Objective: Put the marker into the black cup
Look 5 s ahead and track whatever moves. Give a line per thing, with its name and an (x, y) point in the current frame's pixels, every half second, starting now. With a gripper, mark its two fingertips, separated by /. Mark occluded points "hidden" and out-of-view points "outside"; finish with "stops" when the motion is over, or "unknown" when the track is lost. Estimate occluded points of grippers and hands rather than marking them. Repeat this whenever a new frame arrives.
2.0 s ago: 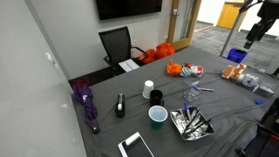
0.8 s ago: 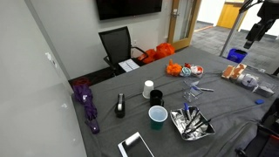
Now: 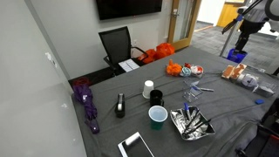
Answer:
gripper: (237, 46)/(235, 54) (223, 54)/(225, 60) (221, 54)/(223, 60) (221, 54)/(223, 60) (218, 59)/(220, 64) (213, 66)/(215, 72) (208, 74)/(210, 80) (205, 76)/(206, 82) (205, 78)/(206, 84) (201, 84)/(202, 90) (199, 84)/(199, 90)

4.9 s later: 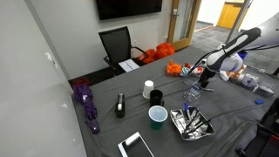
blue-capped marker: (203, 89) (203, 89) (203, 89) (202, 89) (204, 89) (209, 87) (214, 86) (220, 87) (214, 86) (203, 85) (198, 81)
gripper: (199, 84)/(199, 90) (199, 86)/(199, 89) (197, 88)/(198, 91) (197, 88)/(197, 90) (198, 87)/(198, 89) (203, 86)/(203, 88) (208, 86)/(209, 87) (216, 87)/(216, 88) (207, 84)/(208, 86) (198, 82)/(200, 84) (193, 76)/(194, 78)

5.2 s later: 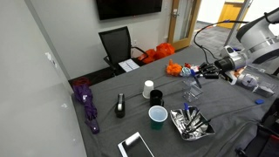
blue-capped marker: (196, 79) (192, 77) (180, 71) (168, 73) (163, 75) (162, 78) (161, 80) (159, 83) (157, 83) (156, 86) (156, 90)
gripper: (193, 75)/(194, 77) (192, 75)/(194, 77) (178, 66)/(179, 68) (165, 68)/(165, 70) (160, 73)/(161, 75) (159, 76)/(159, 78) (159, 76)/(159, 78) (157, 79)/(157, 80) (155, 79)/(155, 80) (154, 82)/(155, 84) (154, 85)/(155, 87)

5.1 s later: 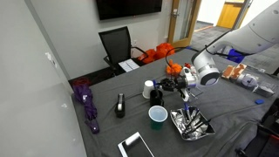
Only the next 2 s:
gripper: (154, 86)/(155, 88) (155, 83)/(158, 90) (161, 81)/(164, 90) (166, 81)/(168, 91) (169, 82)/(171, 92)

